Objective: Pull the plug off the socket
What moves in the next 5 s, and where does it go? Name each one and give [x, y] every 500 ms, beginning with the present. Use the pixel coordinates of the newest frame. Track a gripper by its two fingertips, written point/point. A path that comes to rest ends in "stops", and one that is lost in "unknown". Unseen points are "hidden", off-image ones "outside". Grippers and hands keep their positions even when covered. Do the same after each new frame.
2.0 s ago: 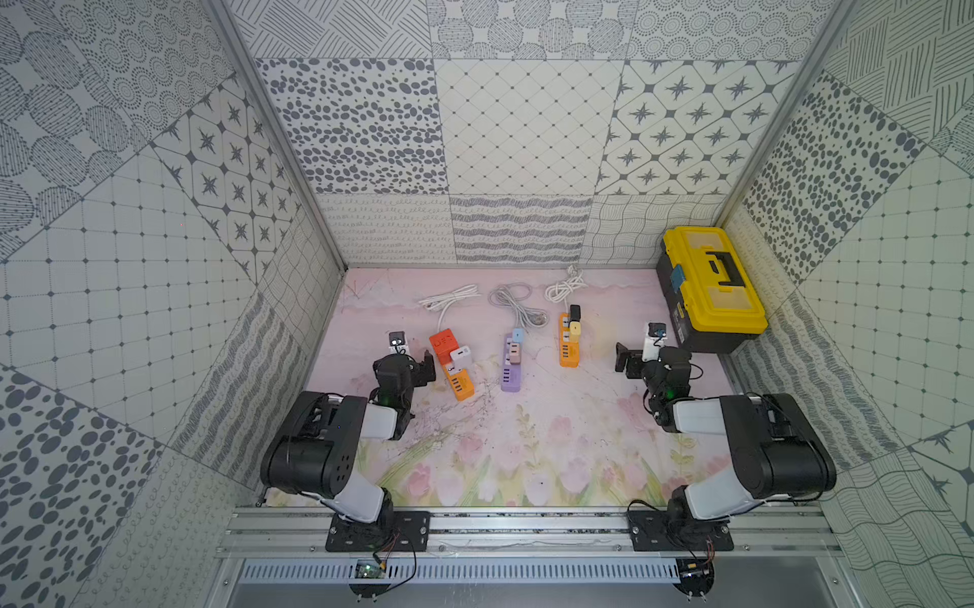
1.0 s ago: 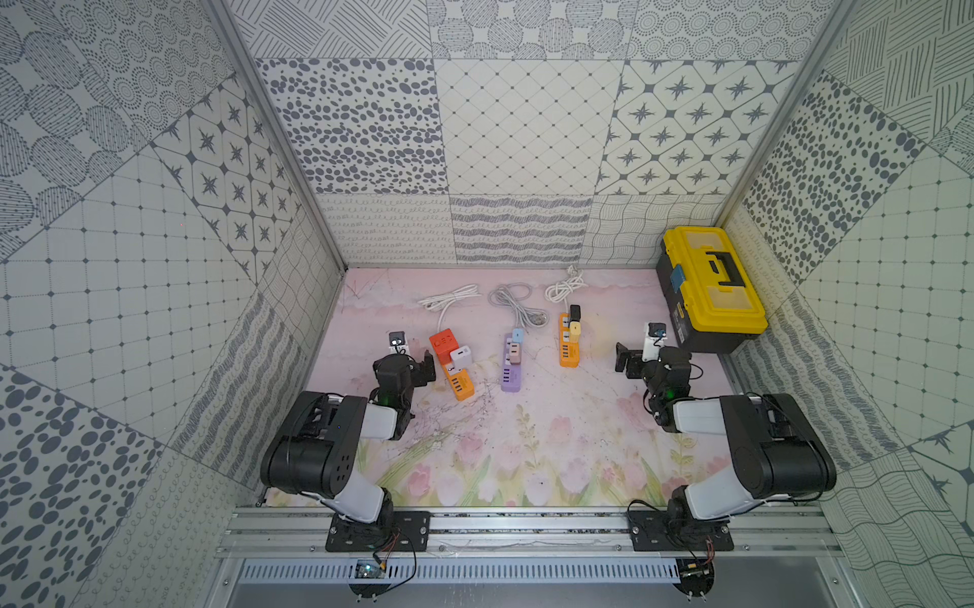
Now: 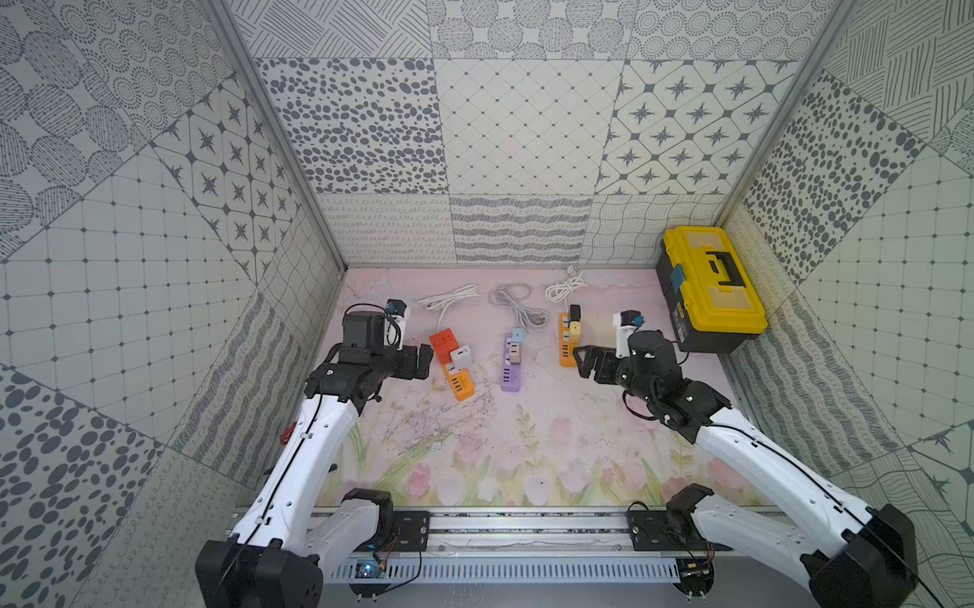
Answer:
orange power strip: [455, 371] [455, 371] [455, 371] [453, 371] [445, 390] [436, 409] [428, 429] stops
white plug adapter: [461, 356] [461, 356] hidden hidden hidden hidden [434, 412] stops
red cube plug: [444, 345] [444, 345] [444, 345] [444, 345] [435, 363] [425, 382] [416, 400] stops
robot's left gripper: [392, 344]/[430, 351] [361, 373]/[401, 370] [367, 380]/[405, 377] [369, 381]/[407, 378] [369, 381]/[407, 378] [369, 381]/[407, 378] [386, 381]/[406, 381] [406, 385]/[406, 385] [418, 388]/[418, 388] stops
robot's right gripper: [576, 350]/[609, 354] [478, 407]/[509, 392] [453, 403]/[478, 390] [454, 395]/[474, 384] [449, 404]/[465, 393] [435, 450]/[453, 434] [434, 472]/[453, 451] [447, 424]/[468, 409] [439, 424]/[460, 409] [430, 420]/[452, 403] [428, 423]/[451, 405]

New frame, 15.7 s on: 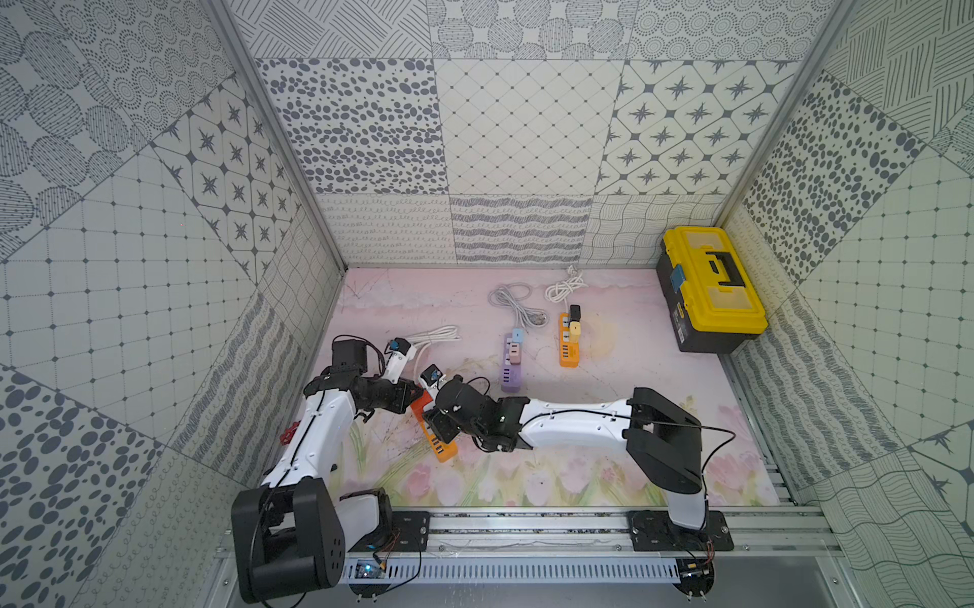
white plug adapter: [437, 409] [503, 380] [569, 350] [608, 329] [606, 322] hidden [607, 322] stops
robot's left gripper: [418, 391]/[419, 391] [418, 391]/[418, 391] [418, 391]/[418, 391] [418, 392]/[418, 392] [418, 392]/[418, 392] [407, 382]/[409, 383] [398, 409]/[398, 409] [399, 422]/[399, 422] [401, 409]/[401, 409] [406, 405]/[406, 405] [408, 402]/[408, 403]
robot's right gripper: [424, 414]/[441, 399] [530, 348]/[549, 348] [605, 343]/[624, 349] [598, 319]/[617, 324] [591, 311]/[617, 316] [544, 346]/[568, 343] [487, 424]/[496, 418] [470, 437]/[478, 432] [455, 438]/[464, 433] [448, 443]/[456, 438] [436, 449]/[446, 442]

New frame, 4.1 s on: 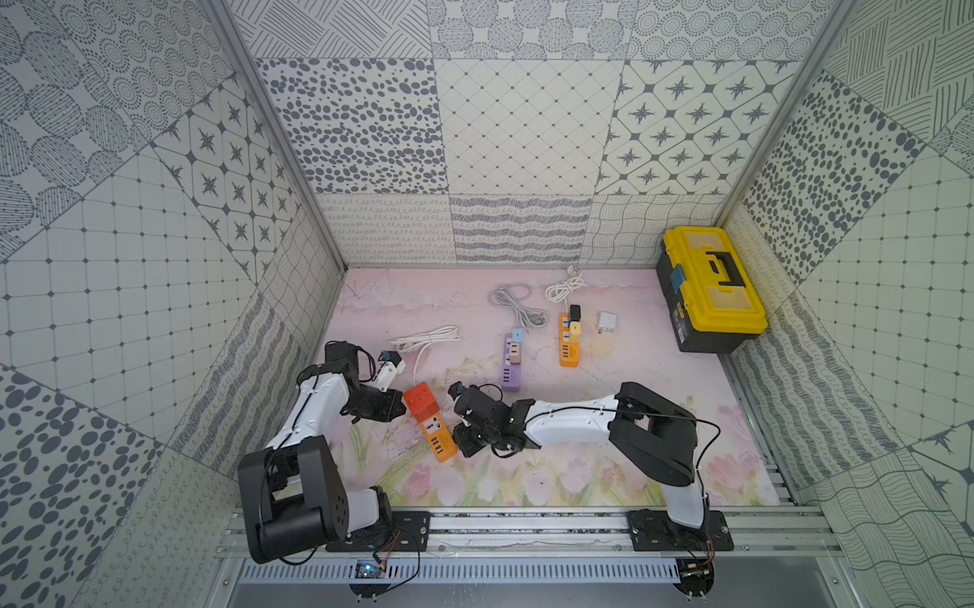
orange power strip: [432, 429] [429, 429] [423, 430] [423, 430] [423, 430] [423, 430] [423, 430] [421, 430] [417, 421] [414, 404] [414, 403]
red cube plug: [422, 401] [422, 401] [420, 401] [420, 401] [420, 401] [420, 401] [420, 401] [419, 401] [419, 393] [419, 378] [417, 378]
robot's left gripper: [402, 407]/[402, 407] [406, 404]/[407, 404] [407, 402]/[407, 402] [392, 397]/[392, 397] [380, 398]/[383, 397] [375, 397]/[379, 396] [374, 397]/[378, 397] [376, 398]/[378, 397] [382, 395]/[382, 395] [393, 407]/[393, 407] [402, 419]/[402, 419]
robot's right gripper: [453, 440]/[461, 435] [446, 445]/[454, 440] [435, 451]/[447, 441] [447, 412]/[466, 387] [425, 409]/[432, 372] [410, 405]/[411, 367] [420, 420]/[421, 384] [416, 416]/[419, 392] [414, 403]/[423, 379] [413, 388]/[425, 367] [412, 387]/[426, 367]

